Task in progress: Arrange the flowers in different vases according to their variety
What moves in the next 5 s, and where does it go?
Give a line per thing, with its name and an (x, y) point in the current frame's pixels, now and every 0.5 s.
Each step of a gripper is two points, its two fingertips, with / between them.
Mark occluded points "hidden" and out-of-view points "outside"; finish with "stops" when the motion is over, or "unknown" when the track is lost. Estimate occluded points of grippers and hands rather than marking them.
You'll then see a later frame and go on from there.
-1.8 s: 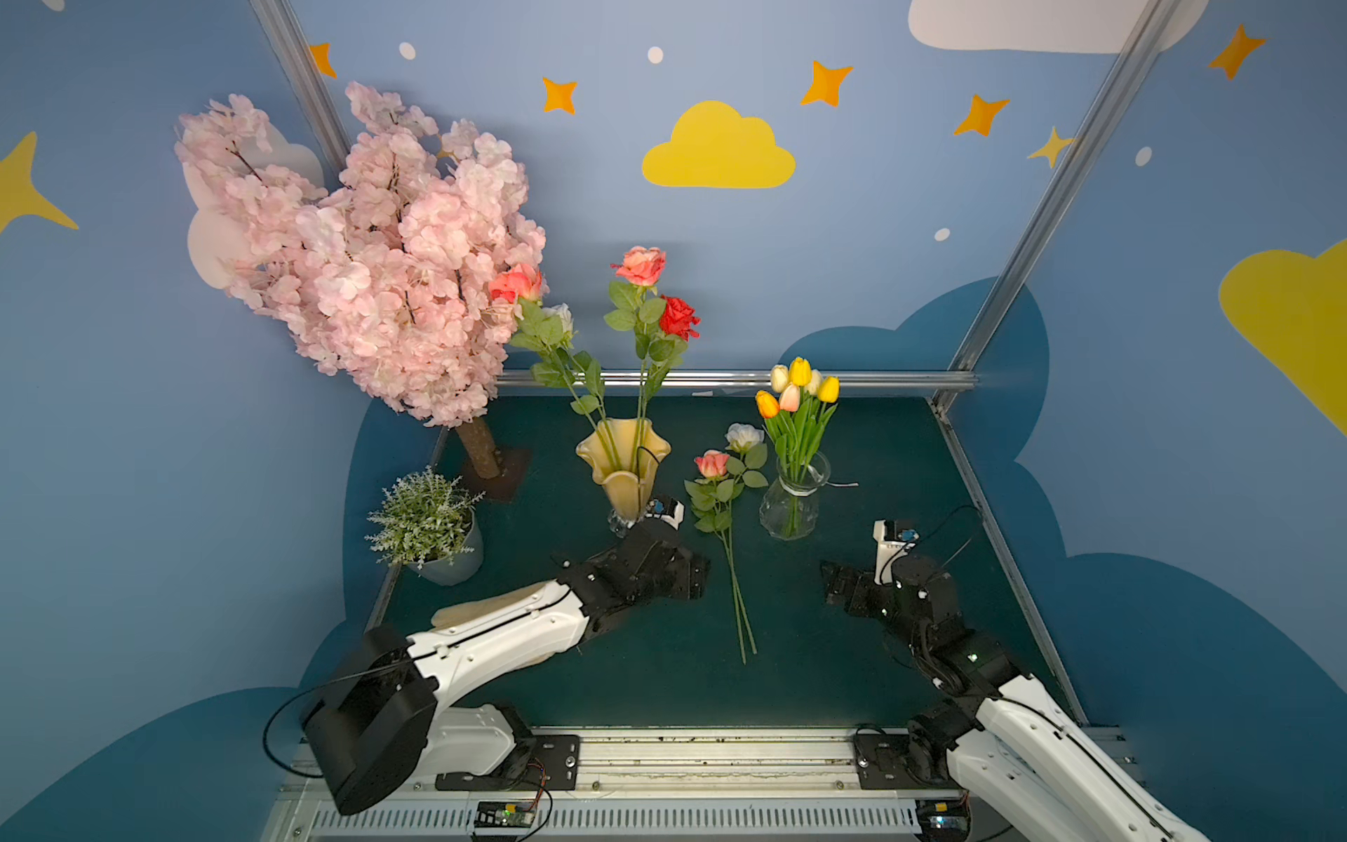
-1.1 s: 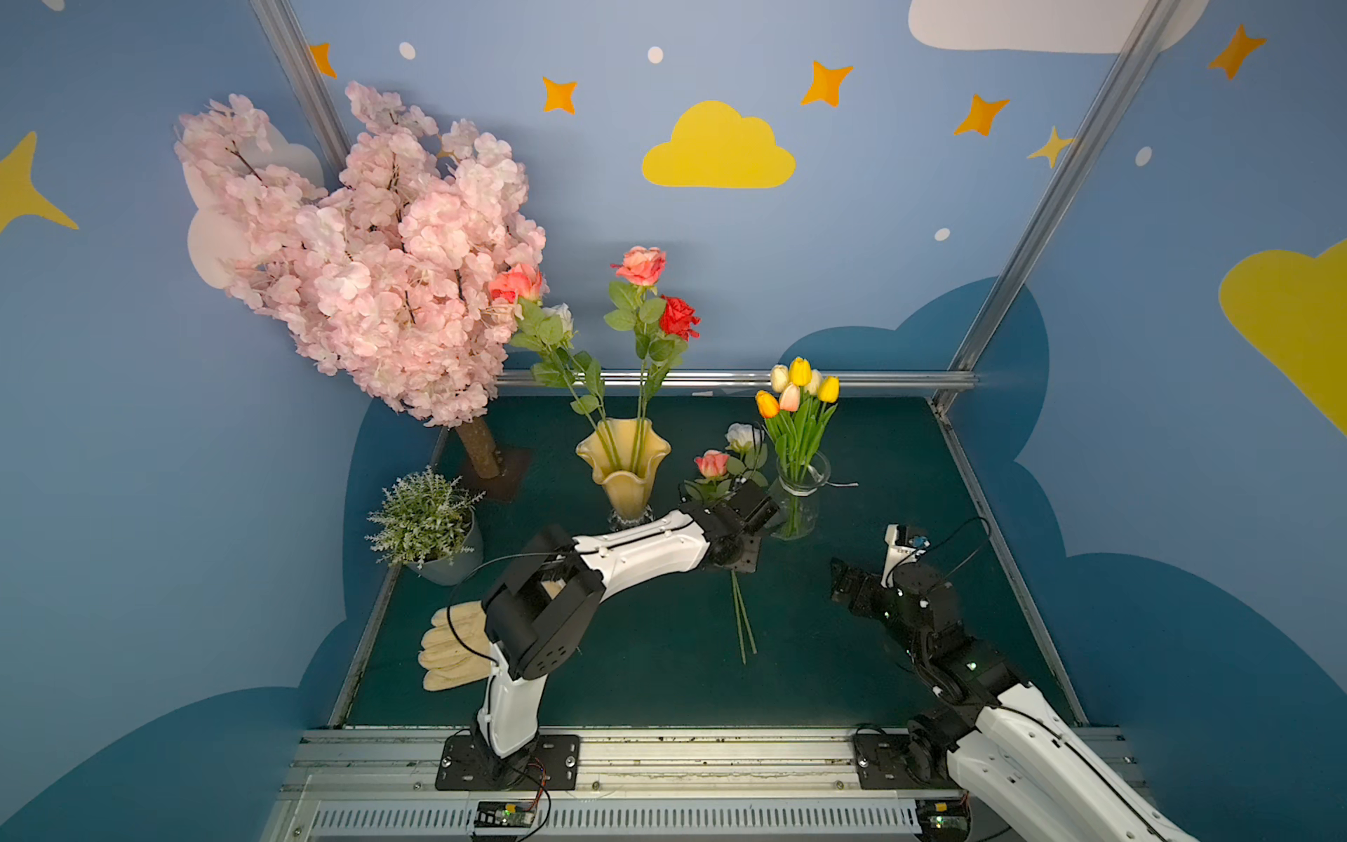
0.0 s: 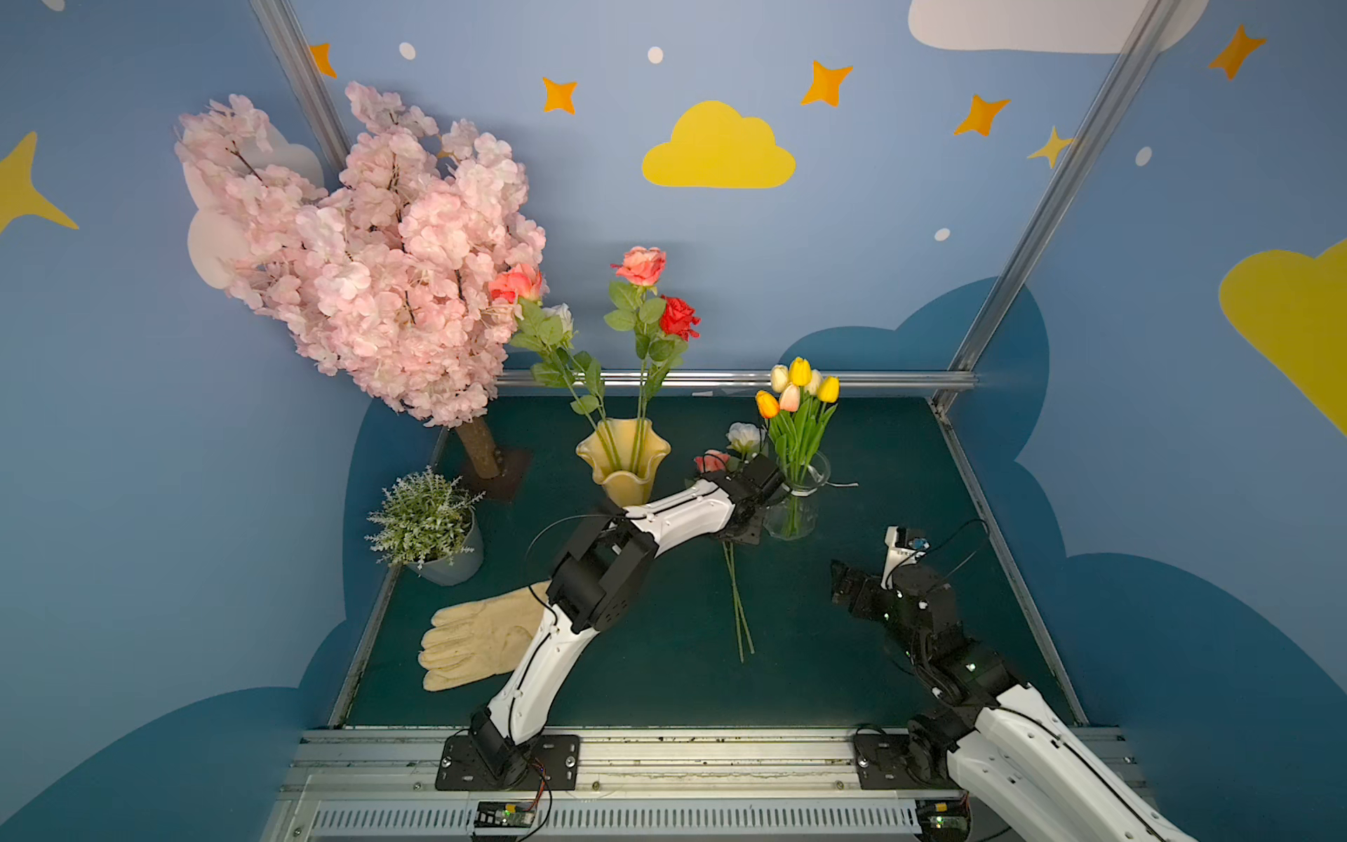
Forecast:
white rose: (732, 520) (737, 520) (718, 486) (699, 397) (672, 316) (642, 308) (637, 343) (640, 364) stops
left gripper: (720, 537)/(743, 539) (726, 535)/(732, 537) (711, 505)/(718, 507) (687, 445)/(695, 448) (658, 388)/(666, 392) (634, 386)/(642, 388) (620, 437)/(636, 439) (608, 507)/(638, 507) (654, 556)/(671, 575) (694, 566)/(715, 583) (701, 563)/(737, 569)
right gripper: (831, 592)/(834, 560) (831, 594)/(834, 562) (831, 594)/(834, 562) (831, 594)/(834, 562) (831, 594)/(833, 562) (830, 594)/(832, 562) (826, 598)/(824, 565) (821, 606)/(812, 570) stops

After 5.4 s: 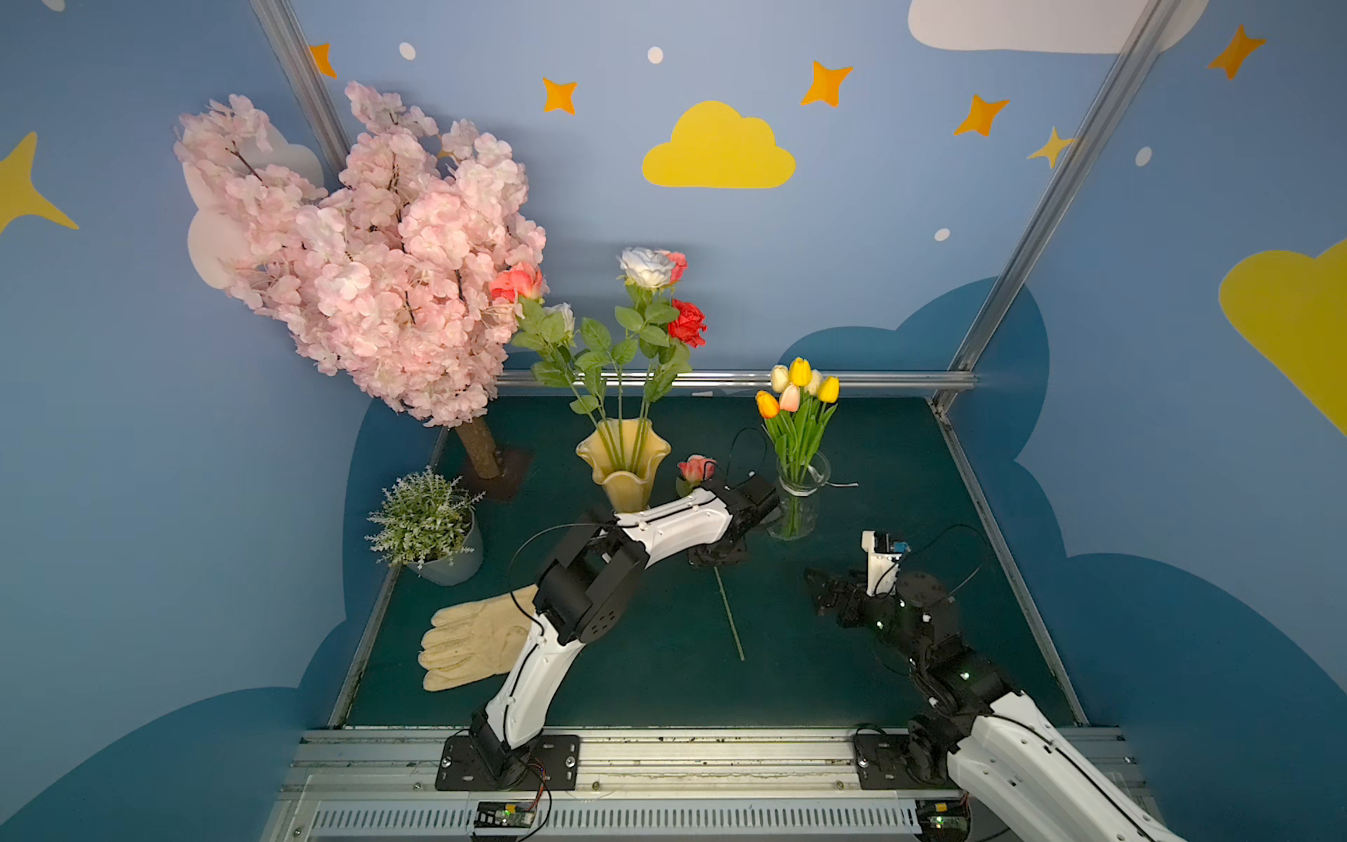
pink rose: (709, 541) (711, 541) (703, 527) (703, 470) (674, 386) (644, 301) (630, 363) (636, 401) (646, 406) (688, 425) (686, 423)
left gripper: (701, 556)/(737, 558) (711, 554)/(718, 554) (701, 540)/(707, 543) (701, 499)/(707, 501) (672, 437)/(679, 439) (642, 375)/(650, 377) (626, 412)/(636, 413) (578, 450)/(614, 446) (535, 535)/(579, 533) (509, 528)/(547, 526) (516, 528)/(553, 528)
right gripper: (815, 606)/(806, 568) (817, 606)/(808, 568) (819, 606)/(810, 568) (819, 606)/(812, 568) (819, 606)/(812, 569) (819, 606)/(812, 570) (819, 606)/(812, 570) (830, 602)/(820, 563) (850, 579)/(848, 537) (878, 568)/(888, 535) (876, 562)/(882, 533)

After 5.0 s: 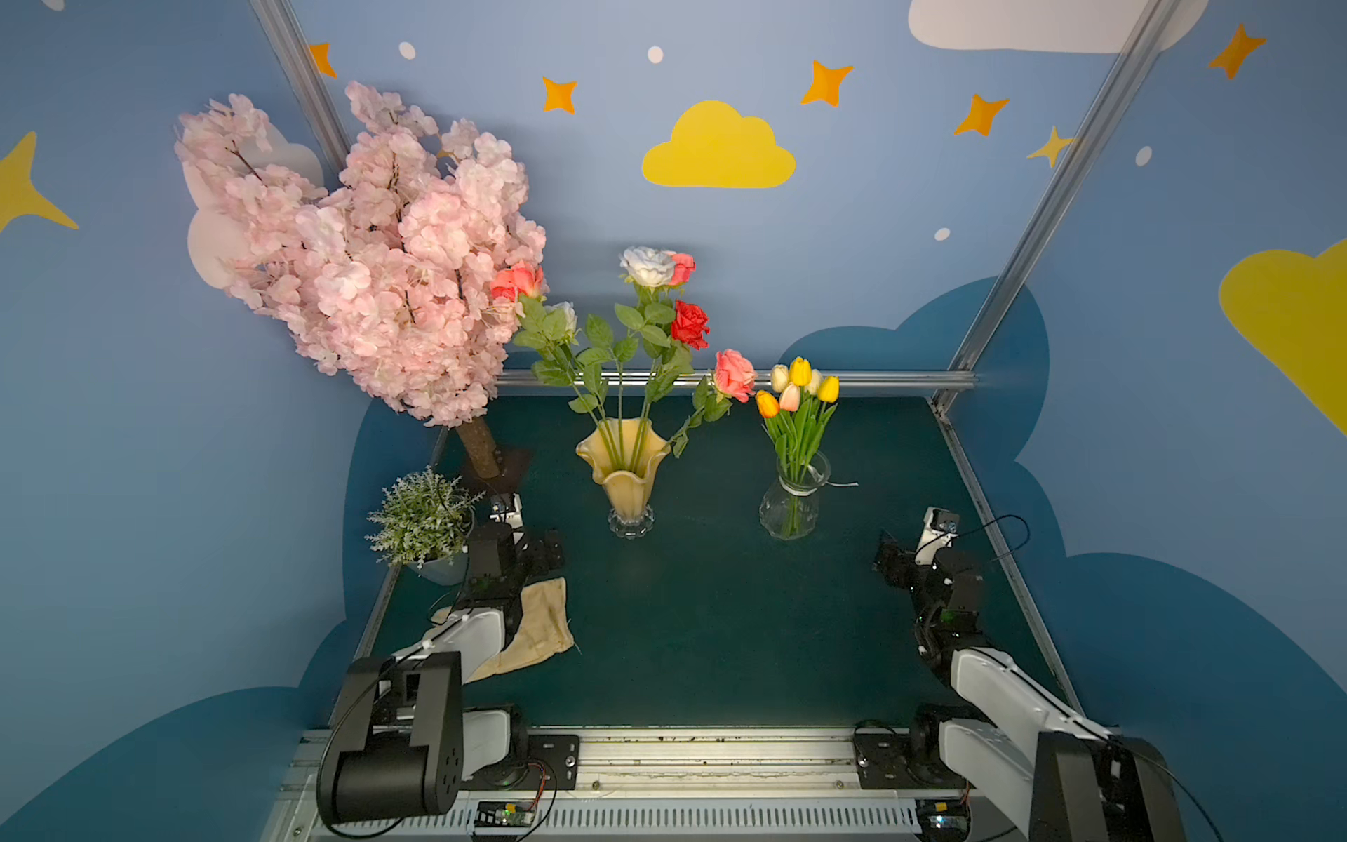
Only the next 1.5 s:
left gripper: (516, 528)/(553, 528) (529, 519)/(569, 518) stops
right gripper: (876, 562)/(882, 533) (864, 544)/(868, 516) (856, 536)/(860, 509) (855, 535)/(859, 509)

